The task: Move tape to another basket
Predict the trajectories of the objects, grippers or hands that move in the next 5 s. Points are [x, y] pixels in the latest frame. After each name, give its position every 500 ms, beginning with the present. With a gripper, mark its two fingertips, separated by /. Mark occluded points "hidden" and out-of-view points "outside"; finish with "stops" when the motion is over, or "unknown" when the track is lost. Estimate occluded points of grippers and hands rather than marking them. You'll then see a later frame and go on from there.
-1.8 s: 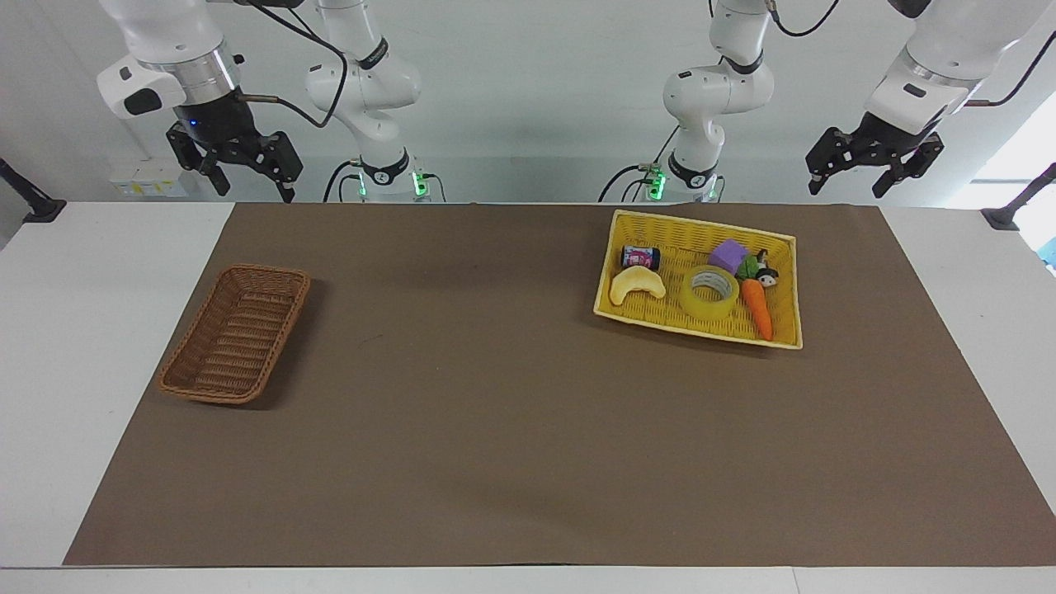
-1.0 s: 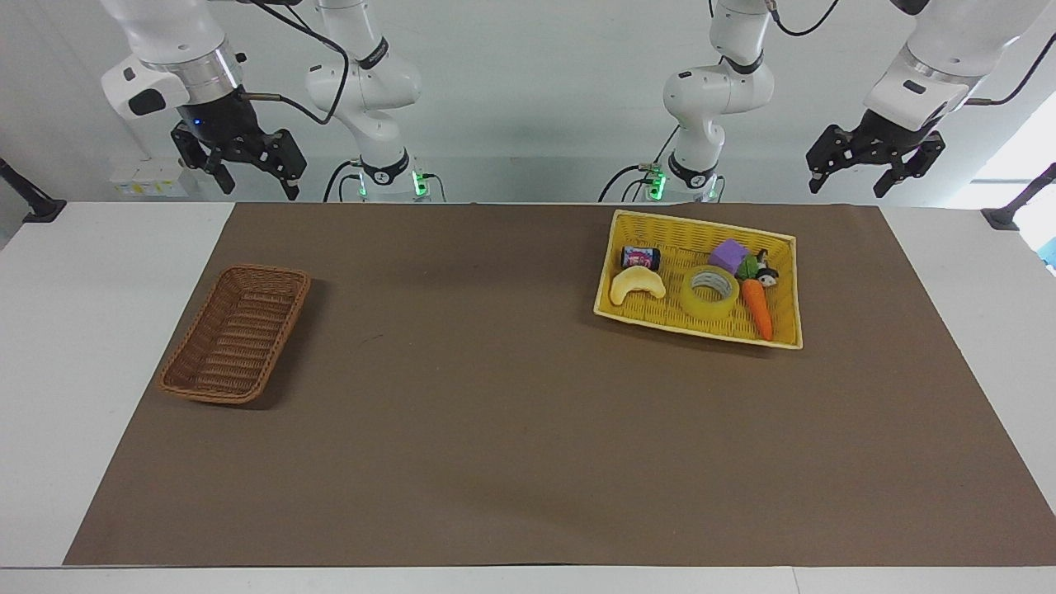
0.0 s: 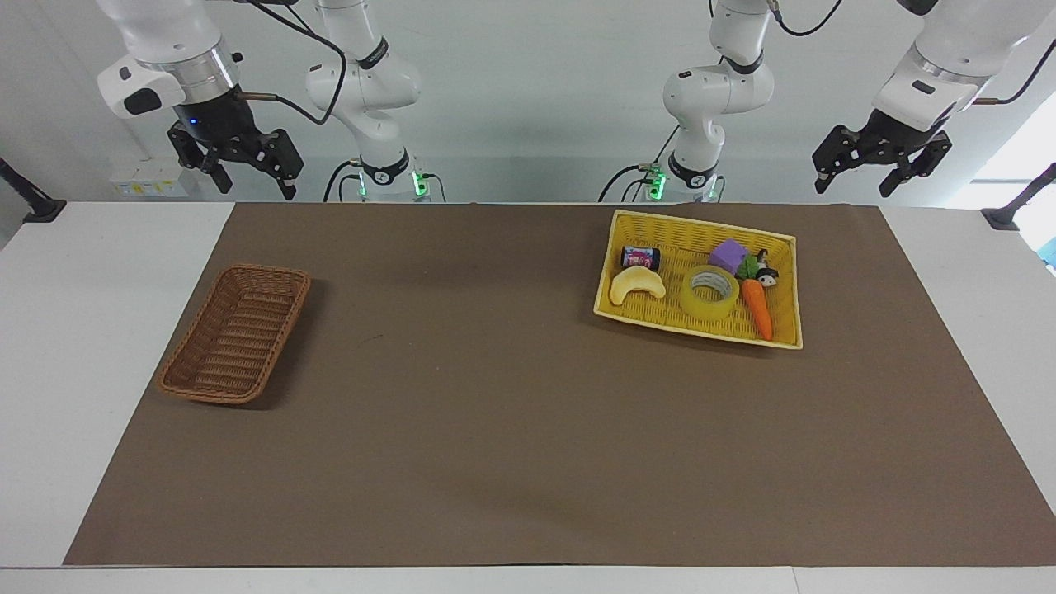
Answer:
robot's left gripper: [822, 189]/[881, 192] [822, 189]/[881, 192] [822, 189]/[881, 192] [822, 189]/[881, 192] [822, 189]/[881, 192] [822, 189]/[881, 192] [820, 189]/[880, 192] [800, 205]/[858, 208] [758, 264]/[807, 269] [725, 291]/[770, 296] [714, 297]/[756, 303]

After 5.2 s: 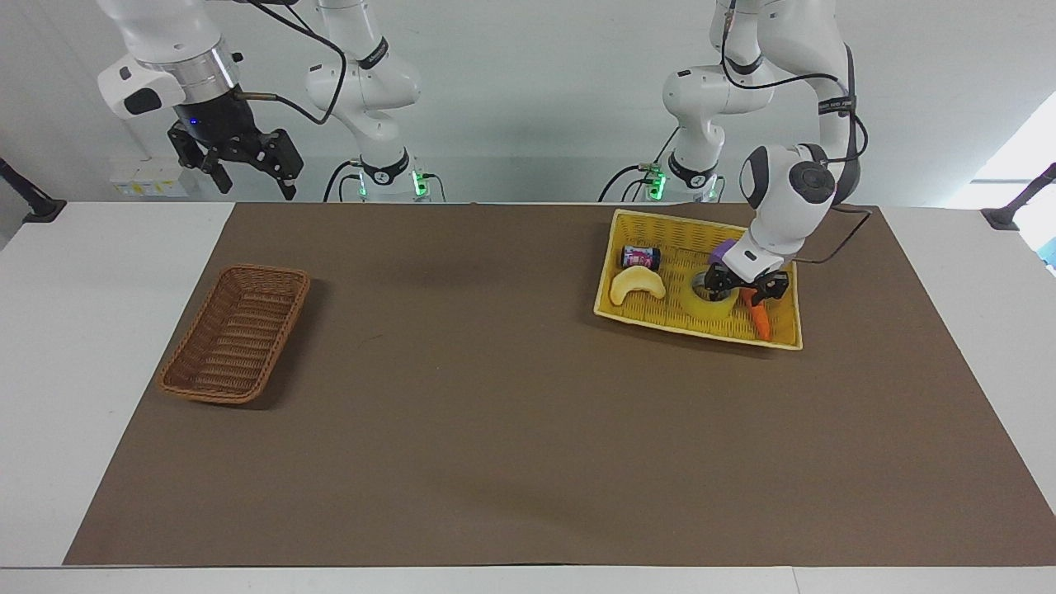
yellow tape roll: [710, 292] [706, 297] [717, 292] [699, 280] [611, 250] [547, 226] [518, 211] stops
robot's left gripper: [712, 301]/[751, 306] [718, 307]/[728, 309] [733, 303]/[744, 305] [734, 288]/[745, 289] [619, 259]/[630, 259] [556, 237]/[565, 239] [524, 222]/[532, 225] stops
robot's right gripper: [229, 188]/[289, 195] [229, 188]/[289, 195] [229, 188]/[289, 195] [229, 188]/[289, 195] [229, 188]/[289, 195] [229, 188]/[289, 195] [235, 189]/[298, 187] [324, 207]/[373, 184] [422, 197]/[463, 169] [471, 208]/[512, 179] [486, 217]/[517, 194]

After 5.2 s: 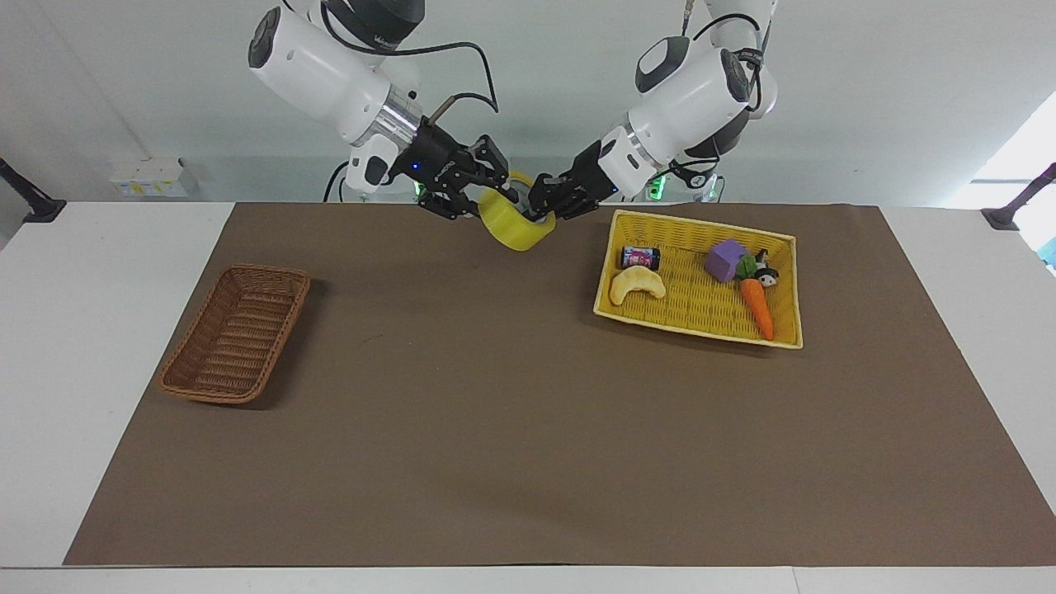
yellow tape roll: [516, 211] [507, 211] [466, 217] [342, 243] [295, 289] [258, 293] [244, 309] [243, 313] [243, 320] [243, 320] [230, 326]
robot's left gripper: [523, 221]/[532, 224] [519, 217]/[535, 222] [532, 205]/[556, 215] [553, 215]/[582, 224] [628, 259]/[665, 261] [728, 283]/[772, 284] [772, 257]/[825, 258] [802, 224]/[857, 224] stops
robot's right gripper: [491, 217]/[515, 199] [483, 213]/[507, 196] [453, 221]/[476, 205] [306, 246]/[321, 232] [277, 299]/[287, 287] [235, 297]/[245, 284] [219, 314]/[231, 303] [220, 320]/[232, 309] [214, 324]/[234, 305] [199, 341]/[232, 326] [214, 307]/[268, 305]

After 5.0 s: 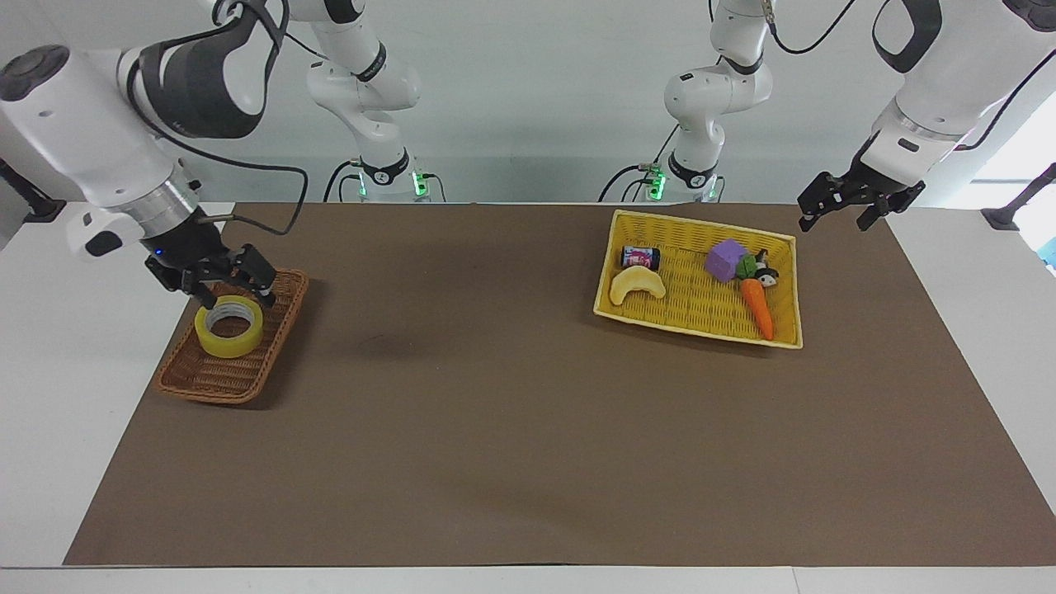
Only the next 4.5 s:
robot's right gripper: [216, 304]/[270, 303] [230, 240]/[292, 243] [226, 182]/[287, 186] [216, 184]/[273, 189] [193, 191]/[249, 197] [192, 195]/[248, 201] [196, 197]/[255, 201] [218, 194]/[279, 198] stops

